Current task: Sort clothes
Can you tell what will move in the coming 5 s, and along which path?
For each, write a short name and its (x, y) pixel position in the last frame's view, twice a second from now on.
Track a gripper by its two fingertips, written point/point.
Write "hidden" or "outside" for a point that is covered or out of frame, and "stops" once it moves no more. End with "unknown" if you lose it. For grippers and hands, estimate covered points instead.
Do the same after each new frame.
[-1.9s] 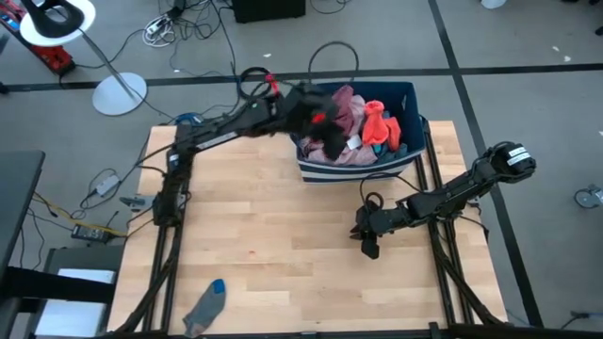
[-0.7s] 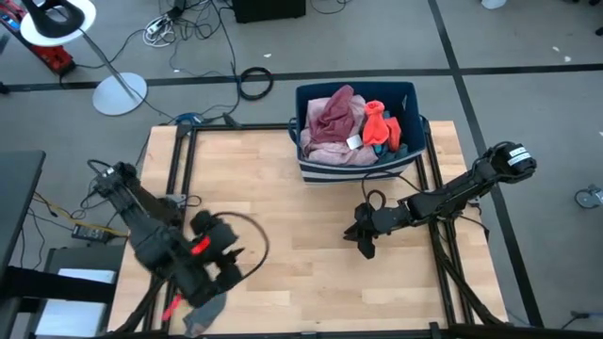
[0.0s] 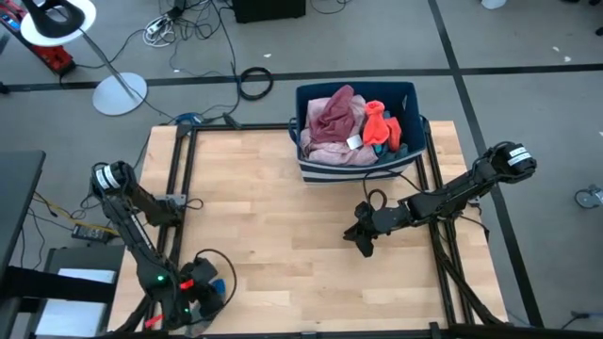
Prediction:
gray sock with blue toe: (206, 309) (204, 310) (220, 307) (264, 244) (308, 181) (352, 119) (360, 130) (365, 140) (370, 143) (371, 137) (372, 137)
orange sock: (379, 125) (379, 125) (379, 125) (379, 125) (379, 125) (379, 125) (382, 132) (391, 139) stops
robot's left gripper: (218, 290)/(223, 297) (211, 289)/(213, 292) (228, 290)/(228, 290) (268, 251)/(268, 251) (298, 165)/(298, 165) (345, 106)/(345, 106) (359, 114)/(359, 114) (353, 145)/(353, 145) (374, 137)/(376, 138) (372, 130)/(373, 131) (364, 114)/(365, 116)

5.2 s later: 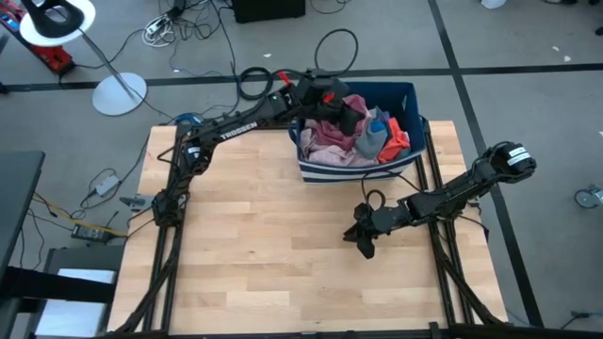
robot's left gripper: (363, 115)/(364, 116) (354, 128)/(356, 129) (336, 144)/(337, 147) (311, 167)/(311, 171) (273, 183)/(274, 186) (254, 197)/(254, 200) (251, 210)/(251, 213) (251, 210)/(251, 212) (249, 200)/(249, 200) (250, 191)/(250, 192) (244, 193)/(244, 193)
robot's right gripper: (344, 239)/(344, 235) (343, 239)/(343, 235) (341, 236)/(341, 232) (352, 221)/(351, 217) (354, 226)/(353, 221) (356, 220)/(355, 215) (359, 218)/(358, 213) (368, 211)/(367, 205) (370, 208)/(370, 203) (369, 211)/(369, 206) (375, 211)/(375, 206)

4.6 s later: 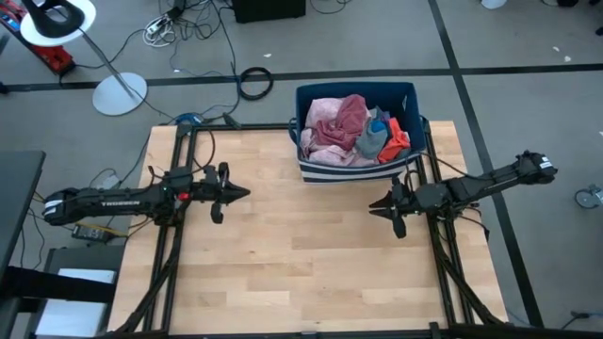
robot's left gripper: (250, 192)/(250, 192) (242, 193)/(242, 193) (236, 197)/(236, 198) (236, 197)/(236, 198) (236, 192)/(236, 193) stops
robot's right gripper: (369, 211)/(369, 206) (376, 210)/(376, 206) stops

